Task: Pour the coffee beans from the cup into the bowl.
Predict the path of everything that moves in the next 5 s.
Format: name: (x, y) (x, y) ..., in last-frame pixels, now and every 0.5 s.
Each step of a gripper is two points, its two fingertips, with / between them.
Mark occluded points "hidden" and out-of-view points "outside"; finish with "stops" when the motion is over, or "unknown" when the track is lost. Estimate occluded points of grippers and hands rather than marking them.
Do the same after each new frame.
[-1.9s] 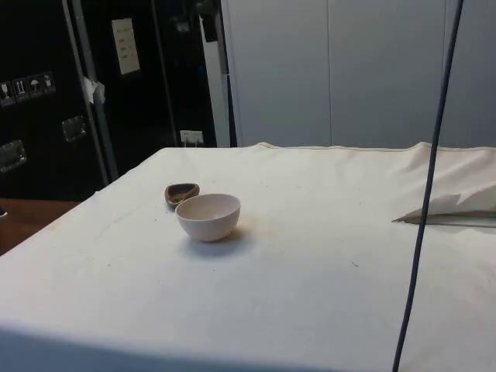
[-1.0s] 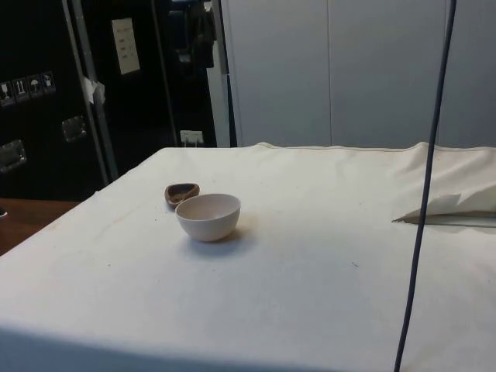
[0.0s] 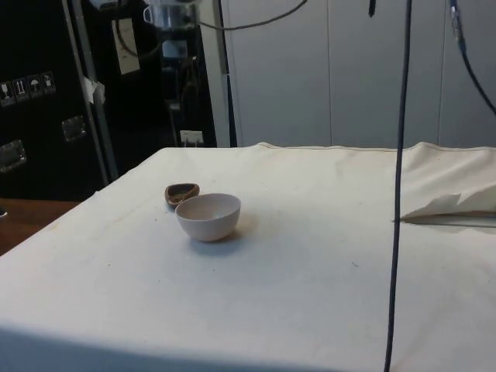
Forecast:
robot gripper: (177, 122)/(193, 109) (173, 143)/(188, 129) (177, 155)/(190, 141) (177, 168)/(189, 154) (177, 174)/(190, 161) (179, 179)/(191, 167) (182, 184)/(192, 173) (181, 188)/(191, 177) (183, 188)/(193, 177) (187, 186)/(191, 181) (186, 181)/(190, 177)

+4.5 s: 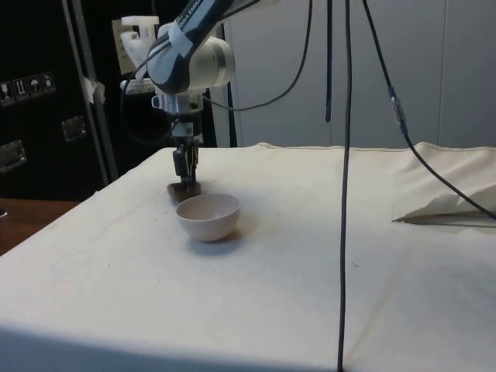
small brown cup: (184, 192) (184, 188) (184, 184) (183, 174) (181, 156) (184, 143) (192, 138) (201, 133) (205, 134) (206, 136) (204, 139)
robot gripper: (187, 186)/(191, 181) (186, 181)/(190, 177) (186, 176)/(189, 172) (184, 166)/(188, 162) (183, 148)/(187, 144) (186, 134)/(190, 131) (195, 128)/(199, 125) (204, 122)/(207, 119) (207, 123)/(210, 120) (207, 125)/(210, 121) (204, 126)/(208, 123)

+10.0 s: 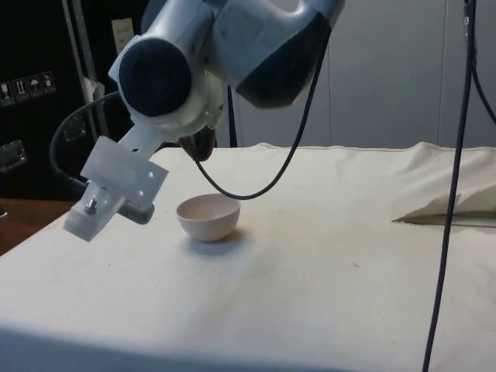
robot gripper: (195, 124)/(198, 119) (195, 125)/(198, 120) (196, 126)/(199, 121) (197, 127)/(199, 122) (204, 130)/(206, 125) (209, 134)/(212, 129) (212, 139)/(214, 134) (210, 142)/(212, 137) (208, 142)/(210, 137) (206, 140)/(208, 135) (205, 137)/(207, 133)

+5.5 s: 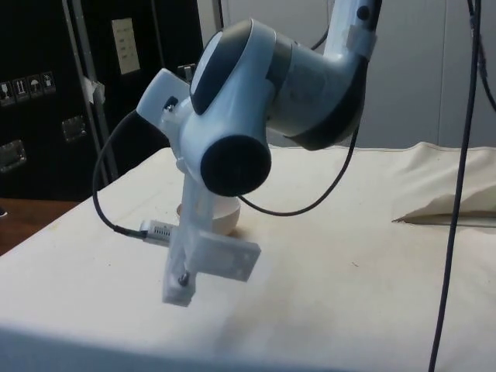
small brown cup: hidden hidden hidden hidden (230, 111) (238, 119) (243, 128) (245, 134) (248, 138) (251, 143) (255, 146)
robot gripper: (203, 116)/(205, 112) (203, 97)/(205, 92) (208, 87)/(210, 82) (216, 88)/(219, 84) (229, 99)/(231, 95) (236, 106)/(239, 102) (241, 115)/(244, 110) (244, 121)/(247, 116) (247, 125)/(250, 121) (250, 129)/(253, 125) (254, 133)/(257, 129)

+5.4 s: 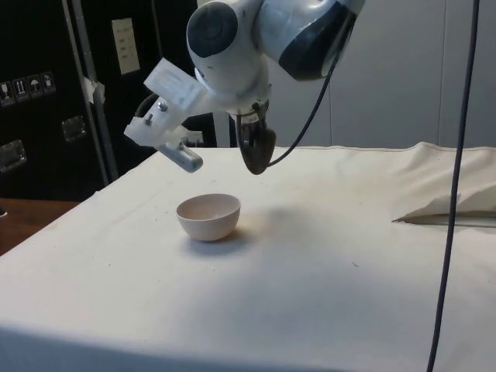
small brown cup: (257, 149) (260, 151) (260, 153) (262, 158) (263, 163) (264, 167) (268, 168) (272, 169) (270, 172) (268, 174) (266, 174)
robot gripper: (257, 136)/(260, 132) (259, 139)/(263, 135) (260, 142)/(263, 138) (262, 146)/(265, 142) (264, 151)/(268, 147) (266, 155)/(270, 151) (270, 157)/(274, 153) (274, 159)/(279, 155) (273, 162)/(278, 158) (272, 164)/(277, 161) (270, 165)/(274, 161)

